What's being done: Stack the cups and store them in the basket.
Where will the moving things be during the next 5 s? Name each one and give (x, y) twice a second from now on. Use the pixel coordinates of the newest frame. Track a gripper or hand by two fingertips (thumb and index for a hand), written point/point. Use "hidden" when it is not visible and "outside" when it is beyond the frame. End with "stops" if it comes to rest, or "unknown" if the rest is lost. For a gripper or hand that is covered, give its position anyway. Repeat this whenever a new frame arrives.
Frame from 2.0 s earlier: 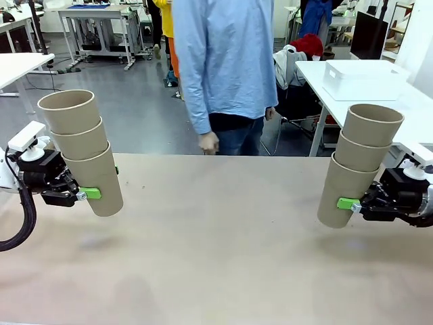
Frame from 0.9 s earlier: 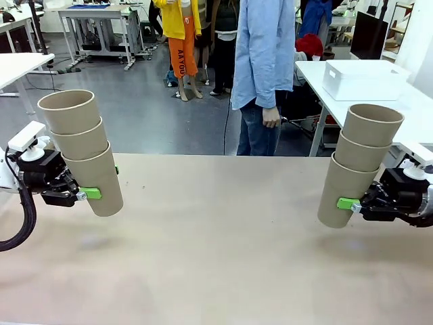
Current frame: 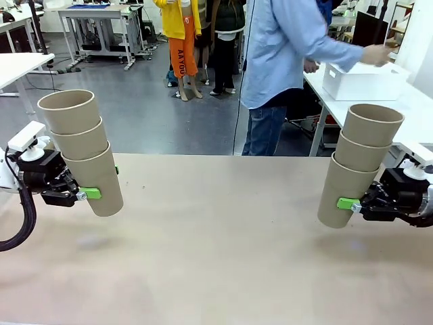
white plastic basket: (364, 79) (364, 79) (361, 74) (348, 58) (332, 58) (324, 59) (318, 62) (296, 80) (264, 96) (248, 104) (234, 115)
hand on the left: (394, 49)/(392, 59) (387, 68)/(409, 69) (395, 68)/(403, 75) (382, 49)/(378, 59) (347, 49)/(349, 57) (337, 49)/(338, 57) (322, 53)/(325, 62) (275, 69)/(279, 80) (218, 83)/(221, 96) (195, 85)/(195, 100) (182, 89)/(176, 100)
hand on the right: (317, 66)/(313, 71) (332, 61)/(332, 72) (332, 53)/(327, 62) outside (319, 34)/(318, 42) (317, 36)/(316, 43) (324, 38)/(323, 46) (322, 52)/(320, 63) (305, 69)/(307, 77) (294, 81)/(300, 88) (287, 91)/(294, 100)

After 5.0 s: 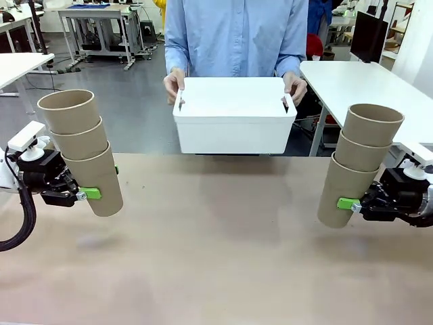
stack of three brown cups: (85, 152) (85, 152) (85, 152) (85, 152) (85, 152) (85, 152) (85, 152) (85, 152) (85, 152) (80, 133) (105, 105)
white plastic basket: (234, 115) (223, 159) (224, 179) (223, 185) (222, 181) (224, 178) (220, 185) (221, 188) (227, 186) stops
hand on the left: (182, 89)/(176, 100) (158, 120)/(150, 133) (152, 136)/(143, 149) (147, 142)/(137, 155) (147, 138)/(138, 151) (147, 133)/(137, 147) (145, 140)/(135, 152) (144, 154)/(134, 166) (147, 164)/(139, 177) (145, 165)/(137, 178) (144, 166)/(136, 179)
hand on the right: (287, 91)/(294, 100) (290, 121)/(298, 134) (296, 138)/(304, 152) (294, 137)/(303, 153) (292, 133)/(302, 149) (296, 129)/(306, 145) (298, 140)/(307, 155) (297, 131)/(307, 150) (290, 117)/(305, 137) stops
robot's left gripper: (101, 193)/(117, 170) (101, 193)/(117, 170) (101, 193)/(117, 170) (101, 193)/(117, 170) (101, 193)/(117, 170) (101, 193)/(117, 170) (101, 193)/(117, 170) (101, 193)/(117, 170) (101, 193)/(117, 170) (96, 181)/(114, 160) (86, 145)/(110, 129)

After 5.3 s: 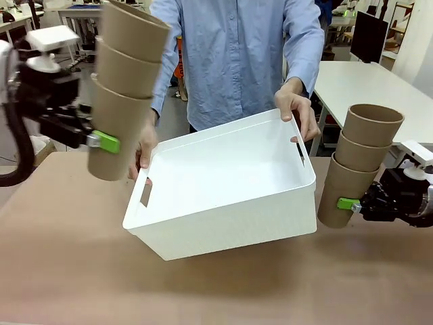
stack of three brown cups: (124, 88) (210, 136) (231, 162) (234, 179) (237, 195) (231, 209) (216, 223) (210, 223) (209, 220) (209, 217) (211, 216)
white plastic basket: (225, 187) (227, 187) (228, 189) (228, 190) (227, 190) (233, 194) (228, 194) (223, 193) (223, 191) (224, 190) (226, 188)
hand on the left: (144, 167)/(136, 179) (145, 167)/(137, 179) (147, 168)/(137, 180) (147, 169)/(138, 182) (146, 171)/(139, 184) (152, 174)/(144, 187) (147, 172)/(139, 183) (144, 171)/(136, 183) (144, 160)/(135, 172) (143, 149)/(134, 161) (145, 147)/(136, 160)
hand on the right: (286, 120)/(302, 137) (289, 120)/(305, 137) (291, 122)/(306, 139) (290, 125)/(305, 141) (288, 128)/(302, 144) (292, 136)/(307, 152) (290, 137)/(304, 152) (287, 139)/(300, 155) (296, 143)/(307, 157) (306, 146)/(313, 160) (307, 145)/(314, 159)
robot's left gripper: (120, 146)/(141, 130) (194, 181)/(203, 161) (212, 199)/(216, 179) (214, 216)/(216, 196) (219, 222)/(220, 201) (222, 223)/(222, 198) (200, 194)/(205, 173) (127, 138)/(141, 121) (61, 123)/(75, 108) (54, 126)/(67, 111) (54, 126)/(67, 111)

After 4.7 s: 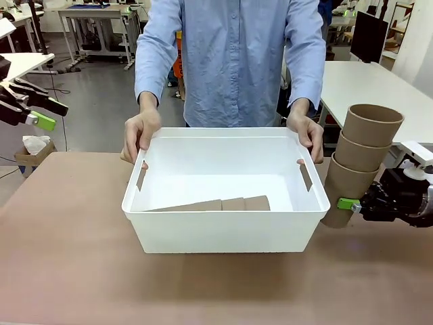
stack of three brown cups: (210, 217) (211, 215) (207, 211) (229, 215) (235, 217) (238, 216) (240, 215) (240, 213) (243, 213) (245, 216) (242, 218)
stack of three brown cups: (356, 165) (356, 165) (356, 165) (356, 163) (357, 150) (350, 104) (318, 87) (275, 108) (275, 110) (274, 111) (240, 133)
white plastic basket: (225, 189) (227, 187) (223, 183) (215, 180) (219, 180) (223, 180) (225, 179) (225, 176) (227, 176) (229, 179) (226, 183)
hand on the left: (144, 148)/(135, 161) (146, 146)/(137, 159) (147, 131)/(139, 145) (148, 119)/(139, 134) (154, 118)/(146, 133) (157, 118)/(149, 132) (159, 116)/(151, 131) (160, 114)/(152, 129) (161, 114)/(153, 129) (162, 117)/(154, 131) (159, 121)/(151, 136)
hand on the right: (306, 146)/(313, 160) (307, 145)/(314, 159) (304, 156)/(311, 169) (299, 163)/(304, 176) (300, 166)/(305, 179) (304, 165)/(308, 179) (306, 164)/(311, 178) (306, 162)/(312, 176) (307, 162)/(313, 176) (309, 165)/(315, 179) (309, 167)/(315, 181)
robot's right gripper: (324, 182)/(337, 202) (324, 182)/(337, 202) (324, 182)/(337, 202) (324, 182)/(337, 202) (331, 170)/(343, 188) (345, 122)/(356, 137) (313, 120)/(314, 136) (283, 133)/(280, 152) (284, 134)/(282, 153) (283, 135)/(282, 155) (254, 148)/(252, 169)

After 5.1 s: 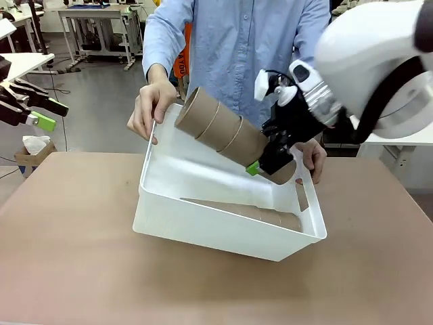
stack of three brown cups: (242, 219) (240, 219) (242, 219) (241, 218) (236, 220) (242, 216) (251, 207) (253, 198) (250, 196) (248, 192) (247, 175)
stack of three brown cups: (233, 137) (225, 152) (221, 165) (220, 173) (227, 180) (231, 186) (240, 179) (241, 171) (238, 169) (237, 166) (237, 151)
white plastic basket: (226, 183) (225, 183) (226, 183) (224, 183) (221, 184) (225, 182) (229, 176) (228, 170) (225, 167) (223, 165) (225, 149)
hand on the left: (158, 122)/(150, 137) (157, 122)/(149, 137) (156, 122)/(148, 137) (156, 121)/(148, 137) (154, 125)/(146, 139) (154, 125)/(146, 139) (149, 127)/(141, 139) (146, 124)/(137, 136) (144, 121)/(135, 134) (143, 117)/(134, 129) (149, 103)/(141, 114)
hand on the right: (309, 168)/(315, 181) (307, 169)/(313, 182) (308, 166)/(314, 179) (307, 166)/(312, 180) (303, 168)/(307, 182) (305, 161)/(311, 175) (312, 141)/(319, 157) (311, 128)/(319, 143) (308, 126)/(316, 142) (306, 125)/(313, 140) (302, 111)/(310, 125)
robot's right gripper: (251, 151)/(247, 172) (242, 162)/(237, 183) (238, 175)/(234, 196) (236, 178)/(231, 201) (241, 163)/(236, 187) (301, 106)/(304, 122) (376, 91)/(388, 102) (384, 113)/(398, 129) stops

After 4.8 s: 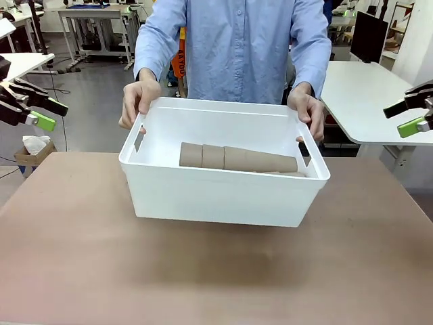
stack of three brown cups: (247, 188) (248, 155) (247, 129) (242, 120) (241, 117) (243, 116) (270, 102) (318, 81) (354, 66) (368, 73) (376, 81)
stack of three brown cups: (236, 162) (237, 134) (237, 111) (235, 102) (235, 99) (237, 99) (262, 89) (305, 74) (340, 62) (355, 68) (363, 77)
white plastic basket: (223, 160) (229, 132) (233, 109) (231, 101) (231, 99) (234, 96) (261, 88) (307, 71) (343, 58) (358, 66) (366, 74)
hand on the left: (143, 112)/(134, 125) (159, 89)/(152, 97) (173, 72)/(166, 77) (177, 67)/(170, 73) (178, 67)/(173, 73) (176, 67)/(173, 74) (208, 66)/(211, 75) (281, 57)/(281, 66) (344, 49)/(341, 57) (368, 57)/(366, 64) (380, 66)/(377, 72)
hand on the right: (304, 121)/(312, 137) (299, 96)/(306, 107) (292, 76)/(298, 84) (283, 70)/(290, 78) (279, 68)/(285, 76) (276, 66)/(283, 73) (293, 56)/(299, 60) (318, 40)/(325, 43) (332, 31)/(339, 33) (333, 41)/(340, 43) (338, 49)/(344, 51)

